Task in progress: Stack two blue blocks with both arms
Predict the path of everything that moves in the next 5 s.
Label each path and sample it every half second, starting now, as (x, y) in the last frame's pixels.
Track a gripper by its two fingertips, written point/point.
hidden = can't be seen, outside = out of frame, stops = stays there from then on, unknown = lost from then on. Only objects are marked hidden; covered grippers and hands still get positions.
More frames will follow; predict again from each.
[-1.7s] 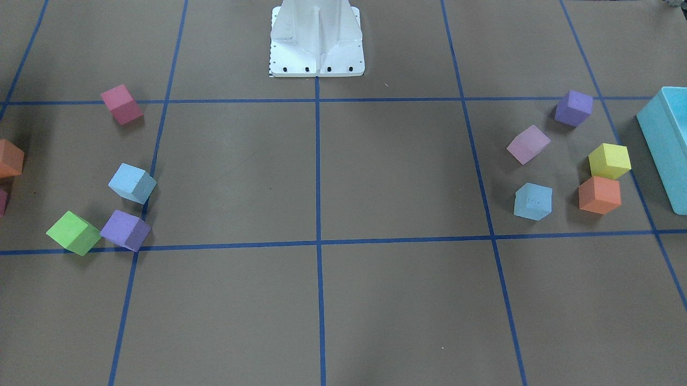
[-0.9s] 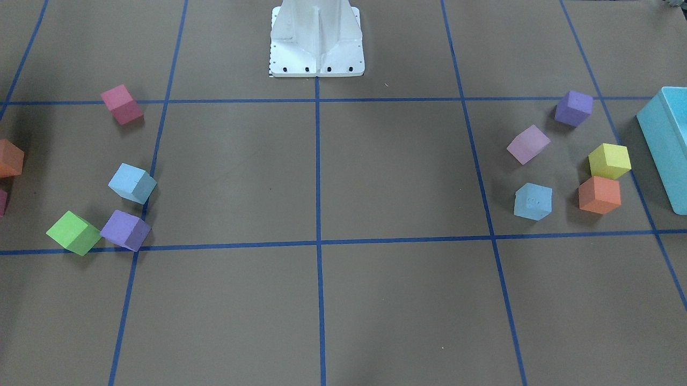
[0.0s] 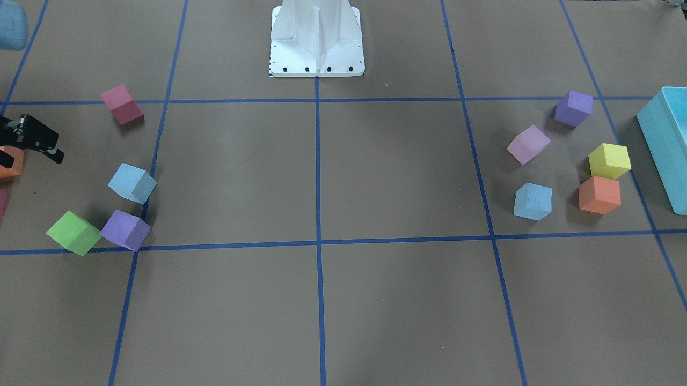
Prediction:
robot's left gripper: outside (680, 181)/(634, 177) (612, 187)/(569, 182) (595, 192)/(553, 187) (592, 196)/(551, 191) (573, 205)/(534, 200) (567, 210)/(528, 205) (566, 210)/(528, 205) (566, 210)/(528, 205) (564, 209)/(526, 204) (551, 206)/(514, 200)
robot's right gripper: (61, 160)/(15, 165) (98, 171)/(56, 167) (116, 176)/(76, 168) (133, 177)/(95, 167) (147, 182)/(109, 174) (149, 183)/(111, 174) (146, 183)/(110, 175) (146, 191)/(110, 182) (147, 192)/(112, 184) stops

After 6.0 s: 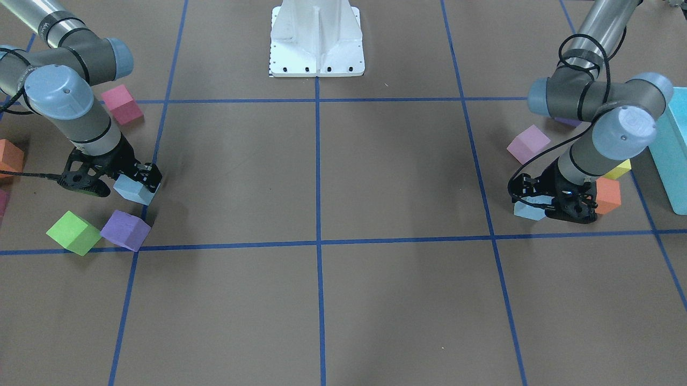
light blue block: (136, 186) (147, 184) (158, 183) (168, 181) (222, 175) (275, 169) (297, 175) (316, 179) stops
light blue block: (532, 202) (532, 201) (531, 200) (530, 200) (521, 197) (510, 194) (497, 195) (483, 195) (468, 193) (452, 191) (424, 186)
robot's left gripper: (549, 205)/(514, 199) (546, 204)/(517, 199) (542, 203)/(521, 199) (540, 201)/(519, 197) (536, 194)/(515, 192) (518, 192)/(497, 193) (503, 192)/(481, 196) (494, 192)/(473, 196) (485, 190)/(464, 195) (463, 186)/(442, 192) (437, 182)/(416, 189)
robot's right gripper: (155, 190)/(124, 183) (155, 189)/(133, 185) (158, 188)/(138, 185) (176, 182)/(156, 180) (242, 167)/(220, 167) (286, 168)/(265, 169) (314, 176)/(293, 177) (326, 179)/(305, 179) (327, 180)/(306, 181) (331, 180)/(305, 181) (328, 181)/(288, 182)

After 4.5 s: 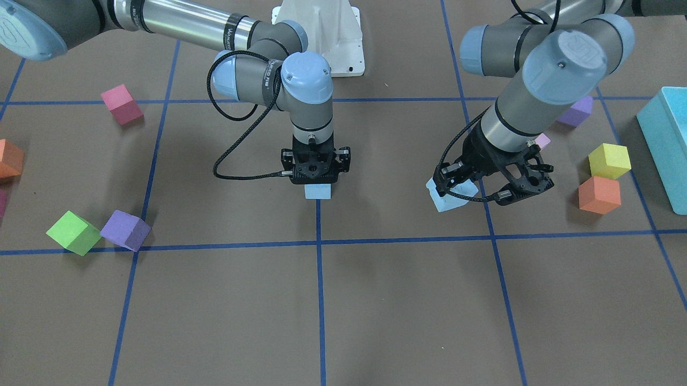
light blue block: (451, 191) (422, 186) (395, 181) (371, 177) (348, 173) (328, 170) (324, 170) stops
robot's left gripper: (461, 185)/(441, 192) (435, 182)/(414, 189) (398, 174)/(377, 179) (361, 176)/(338, 178) (350, 174)/(327, 174) (339, 168)/(317, 167) (332, 167)/(310, 167) (333, 168)/(311, 167) (337, 165)/(302, 164) (346, 165)/(304, 164) (408, 184)/(364, 178)
robot's right gripper: (332, 180)/(304, 181) (326, 181)/(286, 183) (289, 185)/(248, 187) (266, 186)/(222, 189) (255, 188)/(211, 192) (250, 189)/(205, 192) (248, 189)/(204, 193) (248, 189)/(204, 193) (249, 189)/(204, 193) (241, 187)/(196, 191) (183, 196)/(136, 200)

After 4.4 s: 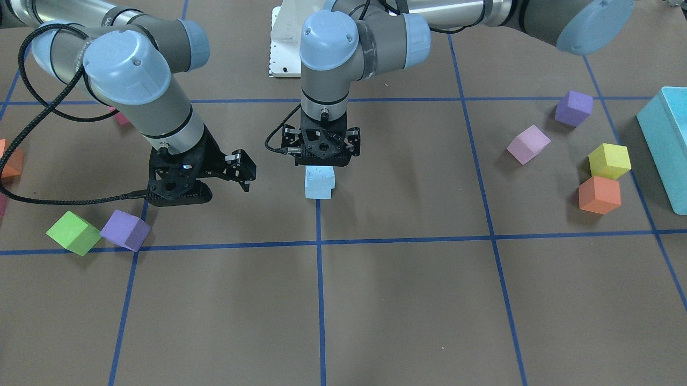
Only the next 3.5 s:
robot's left gripper: (341, 164)/(301, 163) (389, 179)/(345, 175) (497, 200)/(447, 189) (670, 209)/(613, 194) outside outside outside outside
robot's right gripper: (245, 188)/(200, 192) (206, 192)/(159, 195) (74, 209)/(22, 212) outside outside outside stops

